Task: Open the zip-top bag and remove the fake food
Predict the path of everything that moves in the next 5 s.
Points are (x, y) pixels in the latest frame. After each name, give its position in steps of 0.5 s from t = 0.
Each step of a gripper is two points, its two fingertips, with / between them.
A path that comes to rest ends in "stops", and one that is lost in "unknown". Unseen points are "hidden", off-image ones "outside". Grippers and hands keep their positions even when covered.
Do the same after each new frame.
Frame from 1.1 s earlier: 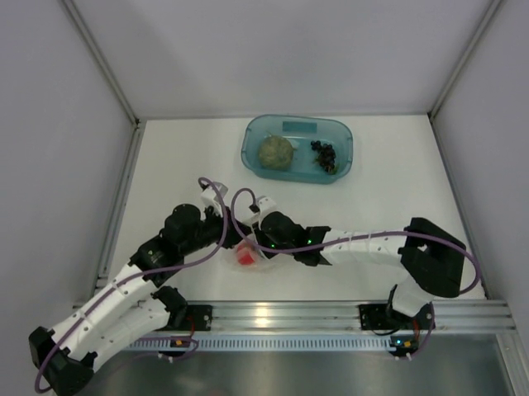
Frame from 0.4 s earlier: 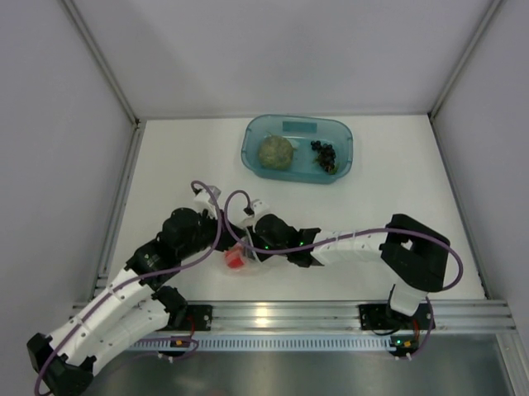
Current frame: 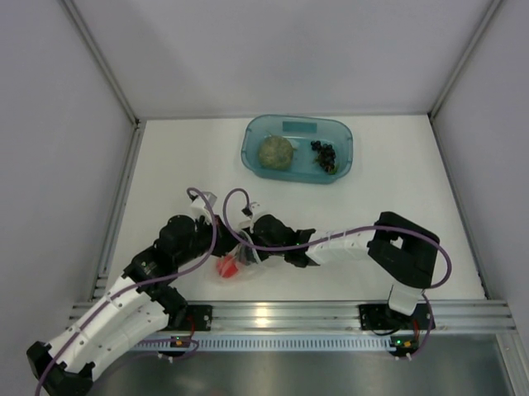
clear zip-top bag: (234, 261) (242, 263) (271, 255) (299, 246) (303, 248) (302, 249) (301, 248) (304, 247) (305, 247) (306, 248) (309, 251)
red fake tomato: (227, 266) (240, 271) (275, 261) (309, 250) (321, 253) (322, 256) (324, 256) (323, 258) (322, 258) (322, 257) hidden
robot's left gripper: (243, 237)/(243, 237) (252, 241)/(252, 241) (276, 223)/(276, 223) (292, 212)/(292, 212) (285, 227)/(285, 227) (284, 225)/(284, 225) (282, 225)/(282, 225) (283, 225)/(283, 225) (282, 226)/(282, 226) stops
robot's right gripper: (235, 257)/(243, 254) (246, 250)/(246, 250) (304, 227)/(304, 227) (333, 228)/(334, 228) (313, 235)/(316, 235) (303, 244)/(309, 241) (314, 251)/(325, 243) (313, 258)/(328, 246) (310, 259)/(325, 246) (309, 255)/(323, 244) (301, 242)/(316, 232)

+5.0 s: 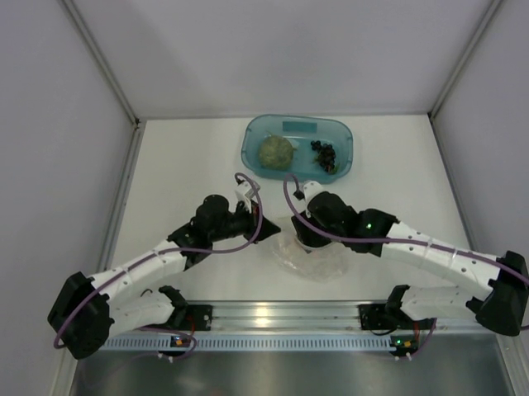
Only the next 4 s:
clear zip-top bag: (309, 252) (308, 249) (295, 239) (266, 224) (234, 210) (195, 202) (157, 194) (167, 196) (183, 200)
red fake tomato: hidden (305, 212) (314, 174) (316, 150) (310, 155) (306, 158) (303, 162) stops
robot's left gripper: (280, 229)/(280, 229) (278, 229)/(278, 229) (261, 222)/(261, 222) (234, 216)/(234, 216) (212, 198)/(212, 198) (170, 180)/(170, 180) (184, 185)/(186, 185) (177, 182)/(207, 174) (147, 189)/(181, 179)
robot's right gripper: (300, 240)/(315, 230) (298, 216)/(315, 208) (315, 159)/(333, 157) (311, 138)/(327, 137) (298, 148)/(324, 145) (316, 152)/(344, 150) (339, 168)/(370, 164) (353, 180)/(386, 176) (370, 193)/(404, 192)

